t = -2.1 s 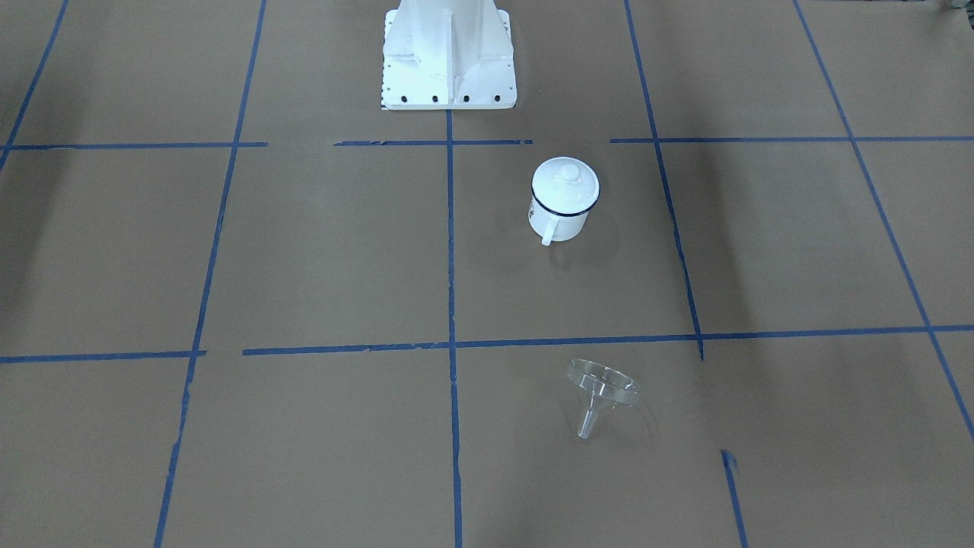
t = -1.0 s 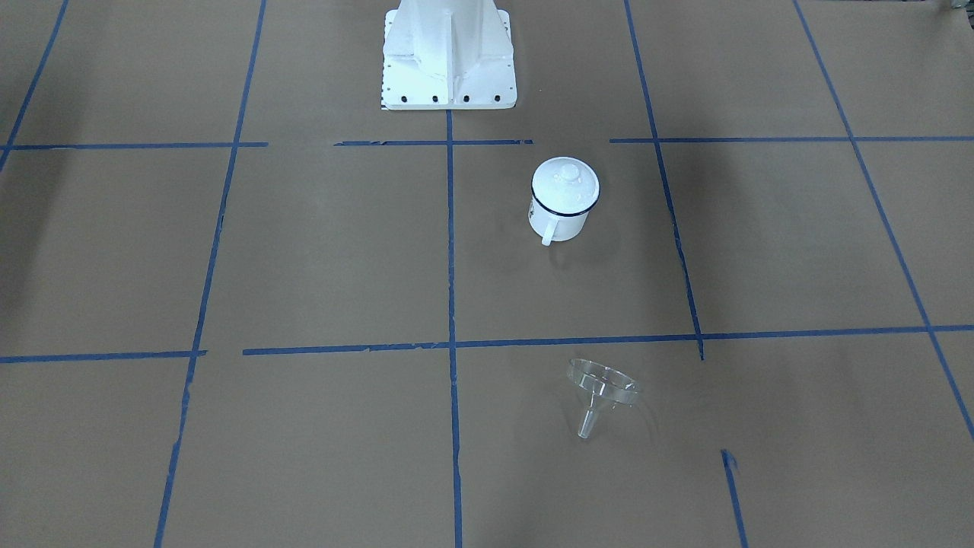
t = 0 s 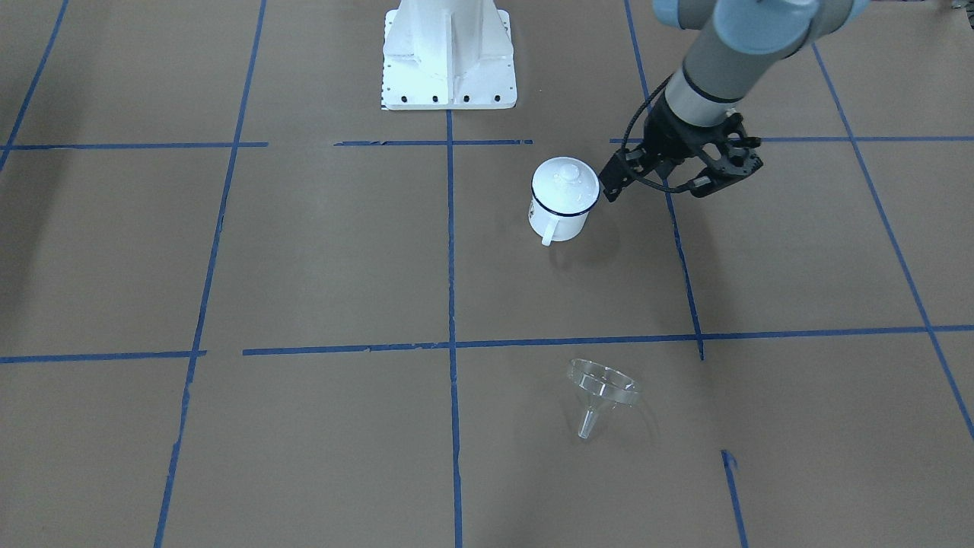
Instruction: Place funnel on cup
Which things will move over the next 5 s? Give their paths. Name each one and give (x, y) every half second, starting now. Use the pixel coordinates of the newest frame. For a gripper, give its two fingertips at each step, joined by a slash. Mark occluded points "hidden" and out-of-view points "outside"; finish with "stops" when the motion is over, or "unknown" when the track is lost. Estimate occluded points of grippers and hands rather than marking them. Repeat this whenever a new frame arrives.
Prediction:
white round lid: (565, 183) (565, 183) (565, 183) (566, 184) (575, 182) (616, 197) (661, 214) (660, 212) (649, 205) (639, 199) (639, 199)
robot's left gripper: (658, 178)/(611, 197) (598, 164)/(553, 186) (585, 164)/(547, 183) (574, 169)/(556, 179) (582, 164)/(564, 173) (637, 164)/(620, 173) (678, 194)/(660, 203) (665, 200)/(648, 208) (653, 190)/(637, 198) (648, 185)/(633, 193) (659, 177)/(626, 195)

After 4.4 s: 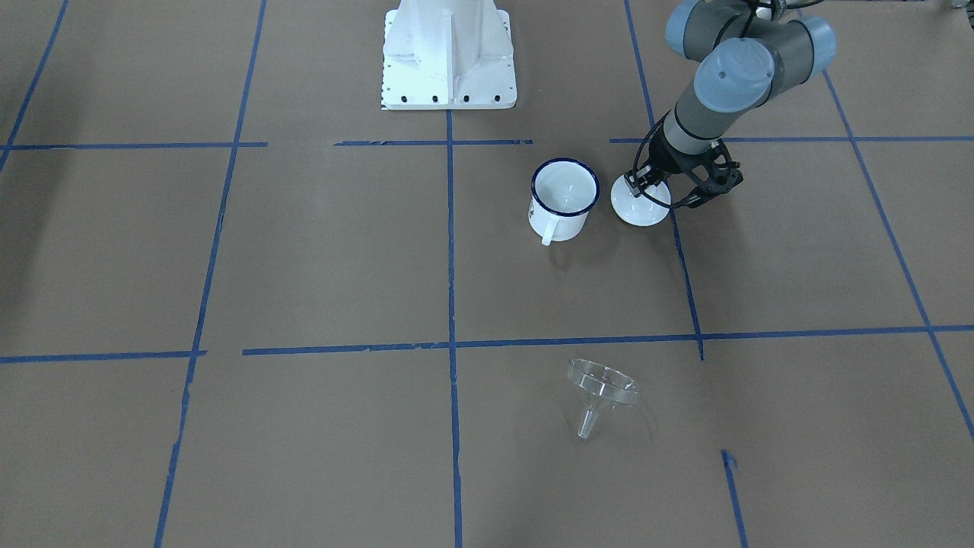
clear funnel: (600, 391) (600, 391) (600, 391) (600, 391) (600, 391) (600, 391) (600, 391) (606, 394) (617, 400) (607, 392) (599, 369)
robot's left gripper: (649, 186)/(634, 194) (656, 180)/(628, 195) (676, 196)/(637, 219) (679, 255)/(650, 286) (666, 333)/(664, 368) (649, 375)/(655, 412) (626, 382)/(630, 419) (619, 385)/(623, 419) (614, 400)/(616, 414) (612, 404)/(612, 407) (607, 397)/(607, 398)

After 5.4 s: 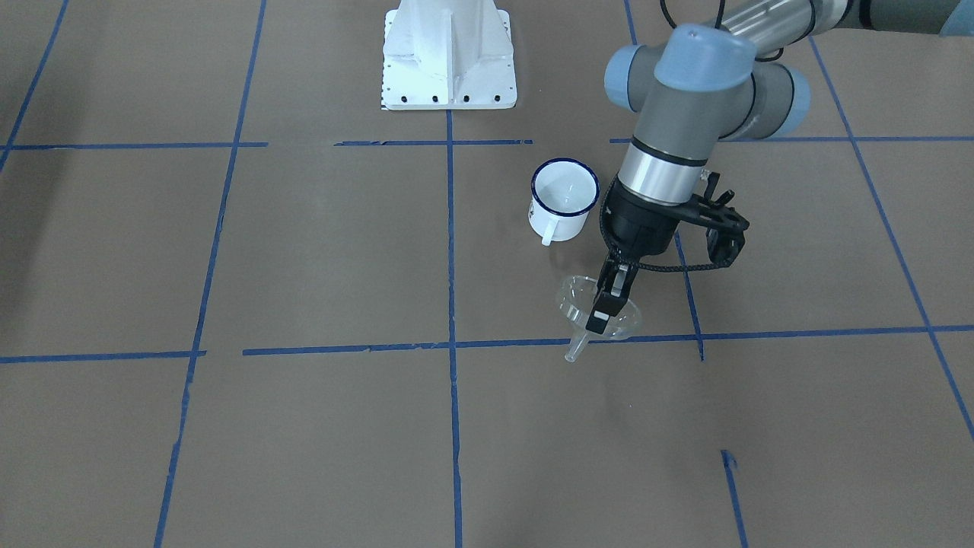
clear funnel: (597, 312) (590, 255) (583, 198) (576, 166) (570, 179) stops
robot's left gripper: (595, 333)/(595, 335) (594, 236)/(593, 237) (568, 191)/(567, 193) (555, 186)/(554, 188) (557, 196)/(556, 198) (555, 199)/(553, 202) (564, 184)/(544, 208) (627, 171)/(577, 197) (753, 200)/(695, 217) (950, 195)/(884, 203) outside

